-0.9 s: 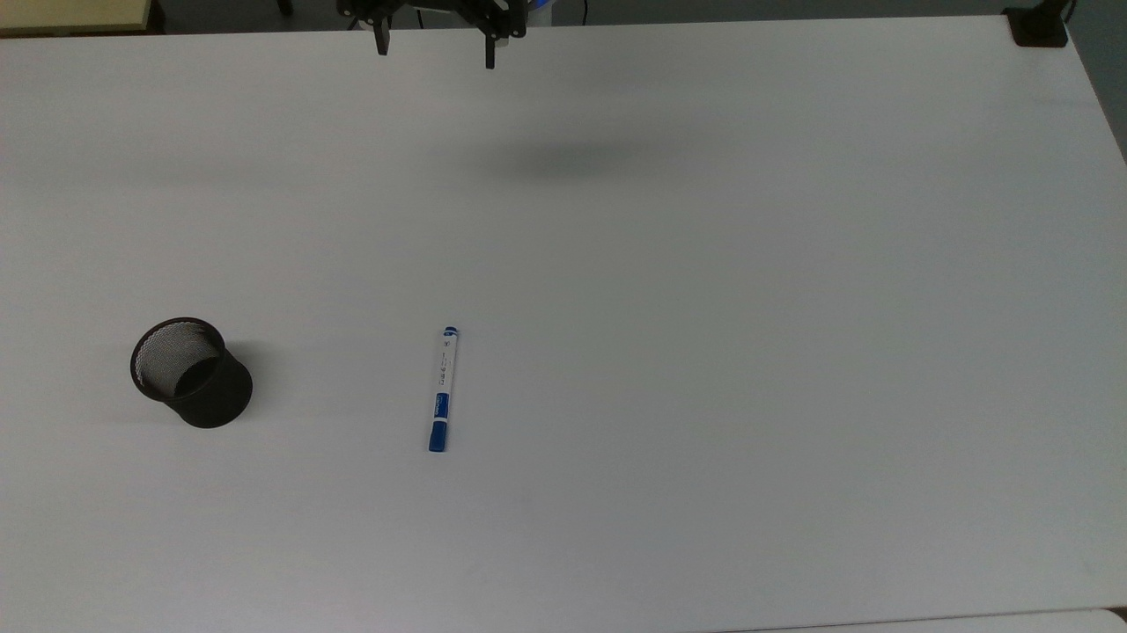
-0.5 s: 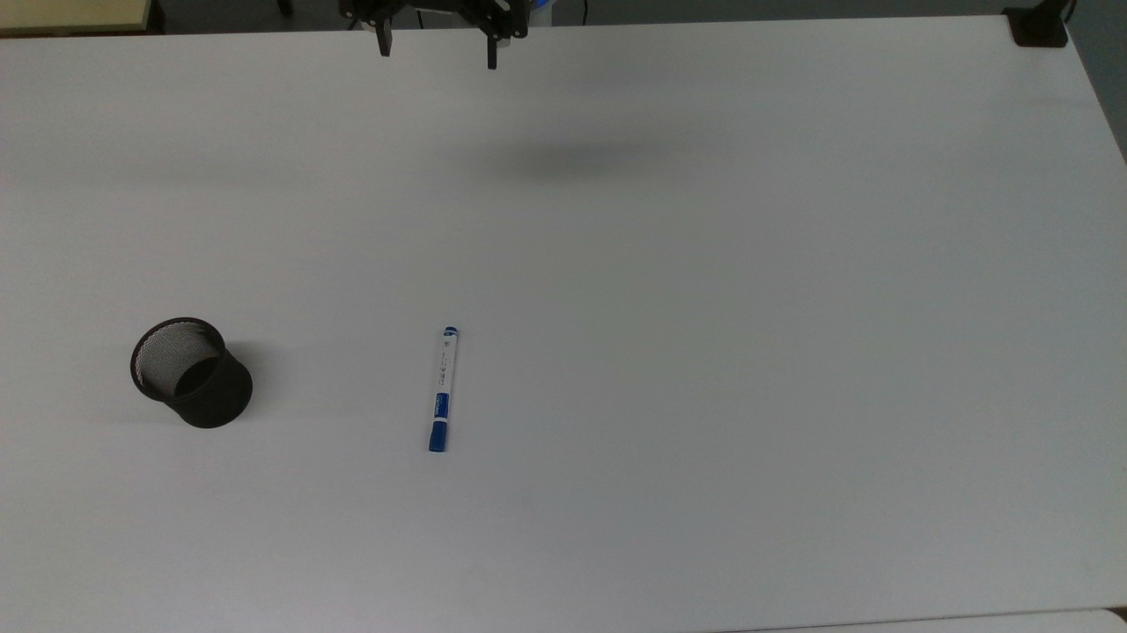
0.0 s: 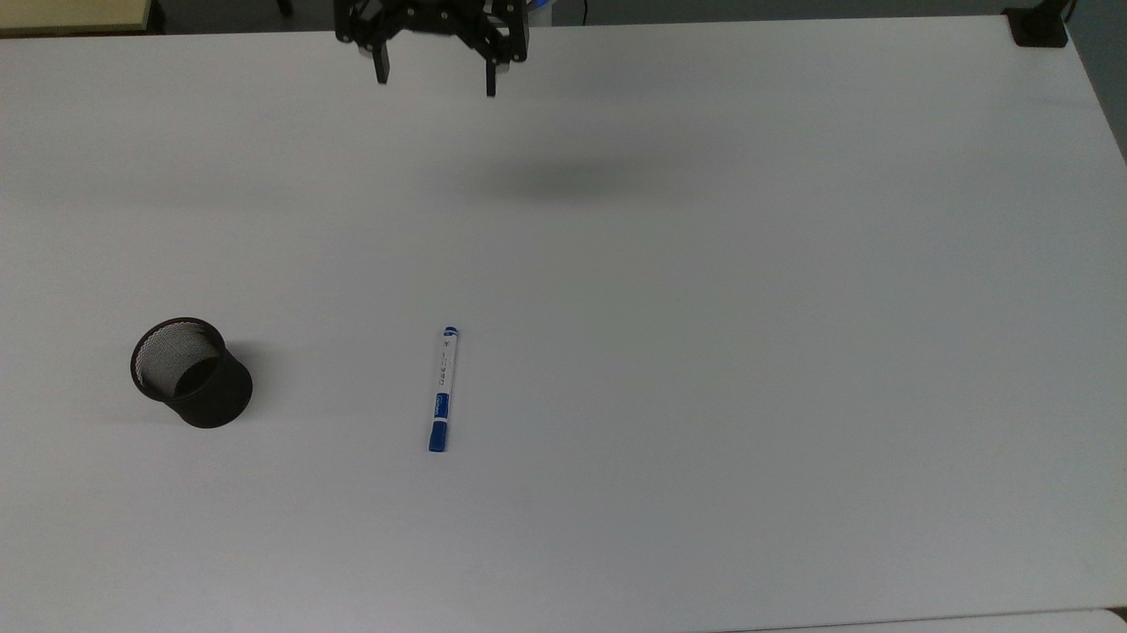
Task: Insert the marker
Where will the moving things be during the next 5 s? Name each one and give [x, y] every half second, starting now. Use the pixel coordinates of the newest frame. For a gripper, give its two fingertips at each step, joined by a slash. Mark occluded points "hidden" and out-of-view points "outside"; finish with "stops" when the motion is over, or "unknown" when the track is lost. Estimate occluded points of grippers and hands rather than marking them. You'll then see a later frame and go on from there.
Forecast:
blue and white marker: [444, 389] [444, 389] [444, 389] [444, 389] [447, 389] [412, 397] [286, 369] [175, 364] [157, 376] [177, 376] [180, 376]
gripper: [387, 76]/[485, 88] [394, 242]/[489, 250] [413, 374]/[499, 380] [426, 429]/[486, 433] [429, 437]/[460, 438] [399, 447]/[416, 449] [261, 415]/[280, 420] [132, 402]/[149, 409] [107, 412]/[123, 420] [91, 404]/[133, 424] [150, 400]/[241, 433]

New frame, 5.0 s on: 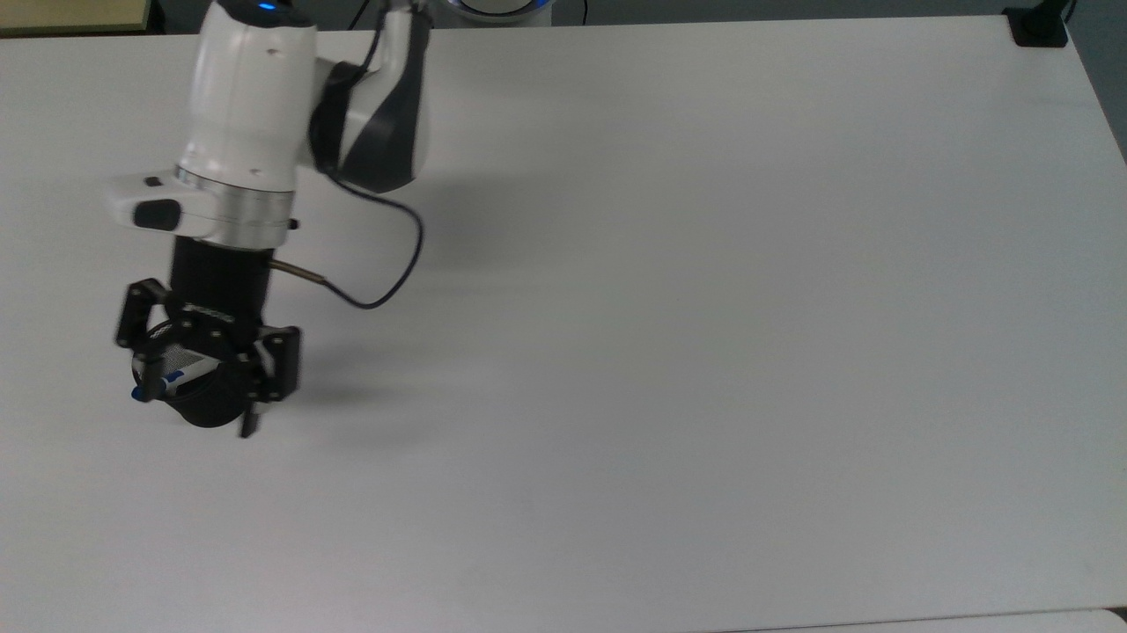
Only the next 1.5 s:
gripper: [147, 400]/[238, 433] [318, 320]/[417, 344] [397, 180]/[495, 194] [361, 95]/[461, 108]

